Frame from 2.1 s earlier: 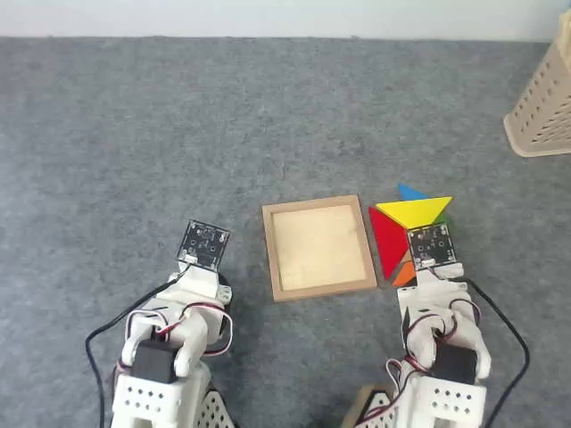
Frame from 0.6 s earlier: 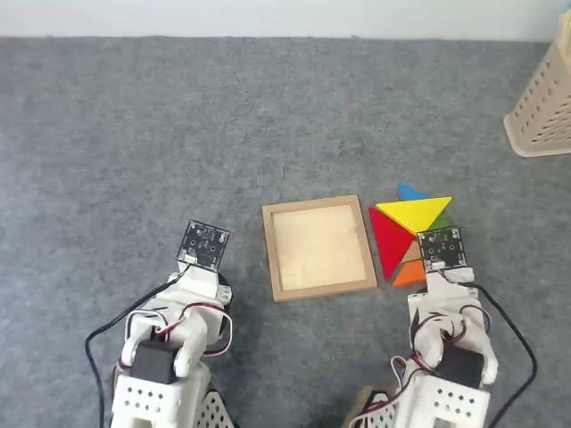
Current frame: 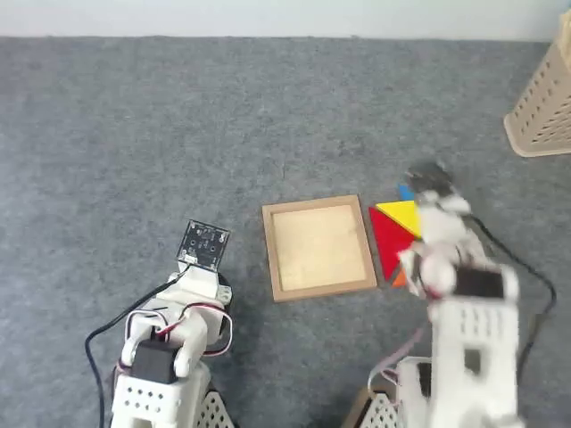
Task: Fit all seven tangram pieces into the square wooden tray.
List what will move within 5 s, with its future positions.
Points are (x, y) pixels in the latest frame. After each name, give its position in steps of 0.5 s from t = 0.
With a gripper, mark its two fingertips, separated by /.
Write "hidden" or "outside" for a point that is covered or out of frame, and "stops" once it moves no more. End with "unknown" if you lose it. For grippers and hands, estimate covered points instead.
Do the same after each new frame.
large red triangle: (390, 241) (390, 241) (390, 241) (390, 241) (391, 238) (393, 235) (391, 232) (389, 229) stops
large yellow triangle: (415, 213) hidden hidden (422, 202) (423, 202) (423, 202) (423, 200) (424, 198) (426, 195) (427, 192) (428, 189)
right gripper: (422, 272)/(432, 269) (380, 229)/(402, 218) (377, 236)/(412, 219) (376, 239)/(412, 223) (378, 238)/(409, 226) (381, 236)/(405, 226) (379, 234)/(400, 224) (377, 231)/(397, 222) (379, 227)/(398, 219) stops

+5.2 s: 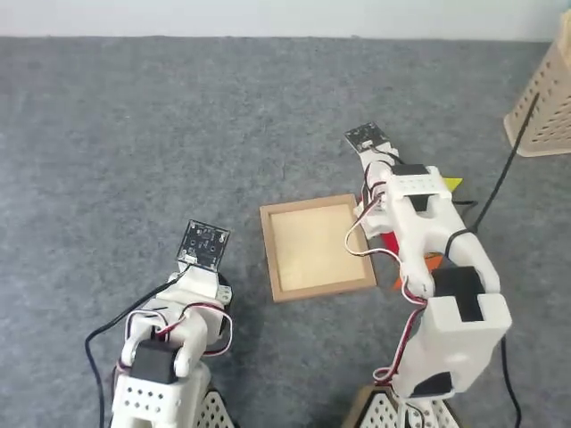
right gripper: (379, 227)/(396, 219) (372, 228)/(391, 218) (364, 228)/(387, 217) (360, 228)/(385, 216) (368, 229)/(396, 216) (376, 228)/(405, 215) (379, 228)/(407, 217) (377, 236)/(407, 228) (378, 237)/(406, 229) (379, 235)/(403, 228) (377, 231)/(402, 225)

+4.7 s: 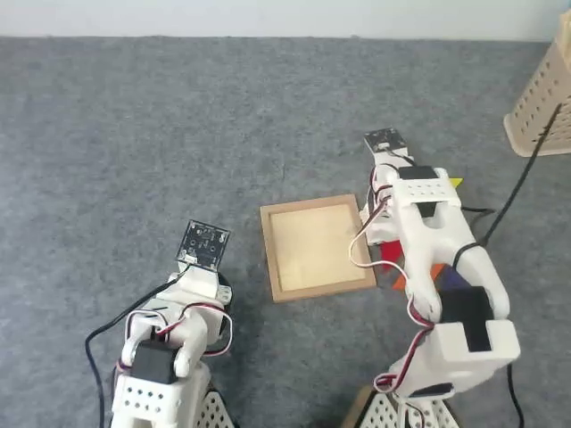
large red triangle: (391, 235) (389, 236) (389, 236) (387, 235) (381, 240) (378, 241) (387, 239) (389, 237) (388, 236) (387, 229) (386, 225)
right gripper: (379, 232)/(401, 226) (375, 231)/(402, 224) (376, 229)/(402, 222) (374, 228)/(399, 221) (367, 235)/(391, 228) (364, 242)/(391, 232) (373, 239)/(400, 230) (375, 235)/(402, 227) (374, 235)/(399, 227) (375, 231)/(395, 225) (375, 226)/(393, 218)

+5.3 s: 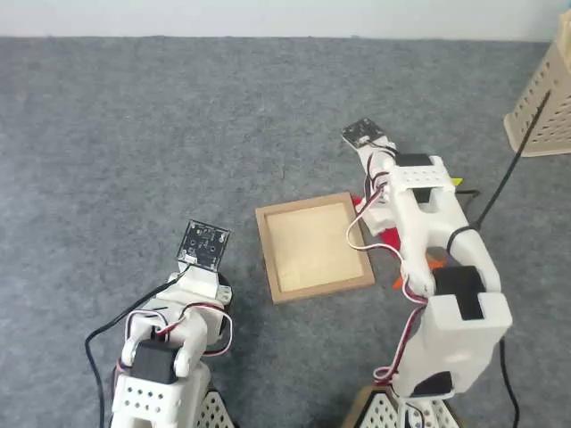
large red triangle: (385, 224) (386, 220) (381, 221) (303, 229) (282, 243) (295, 244) (290, 248) (285, 251) stops
right gripper: (375, 224)/(393, 214) (377, 221)/(391, 213) (375, 219)/(385, 216) (298, 229)/(309, 226) (277, 244)/(287, 240) (285, 236)/(303, 230) (281, 240)/(300, 233) (277, 241)/(298, 233) (286, 239)/(307, 230) (285, 232)/(306, 223) (338, 225)/(357, 210)

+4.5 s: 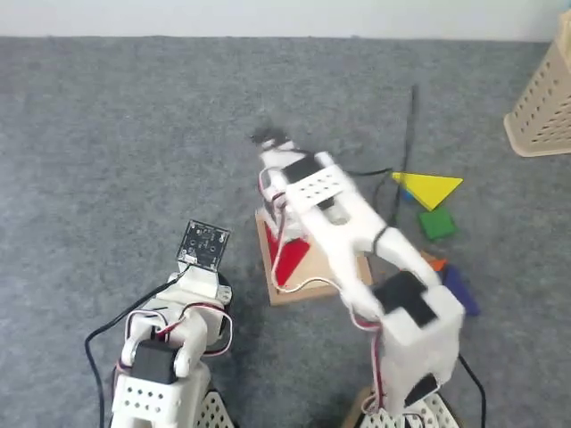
large yellow triangle: (428, 188) hidden hidden hidden (426, 196) (421, 195) (412, 193) (357, 203) (319, 223) (317, 232) hidden
right gripper: (285, 232)/(306, 223) (338, 225)/(357, 210) (390, 218)/(408, 198) (415, 210)/(430, 191) (423, 203)/(433, 189) (420, 198)/(428, 187) (410, 195)/(418, 186) (355, 208)/(362, 198) (318, 230)/(324, 218) (318, 244)/(323, 233) (327, 259)/(334, 245)

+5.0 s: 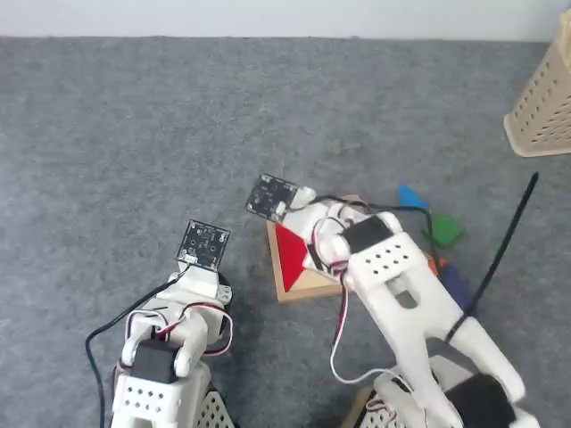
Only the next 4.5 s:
large yellow triangle: hidden (321, 237) (313, 219) stops
orange parallelogram: (419, 273) hidden (419, 273) (419, 273) (419, 273) hidden (418, 264) (417, 258) stops
small tan triangle: hidden hidden (417, 257) (417, 257) (417, 257) hidden hidden (417, 238) hidden hidden
right gripper: (327, 259)/(334, 245) (338, 259)/(350, 241) (334, 236)/(347, 219) (372, 228)/(389, 215) (398, 237)/(418, 223) (405, 273)/(427, 250) (407, 266)/(425, 244) (408, 238)/(428, 225) (406, 241)/(425, 228) (402, 252)/(422, 236)

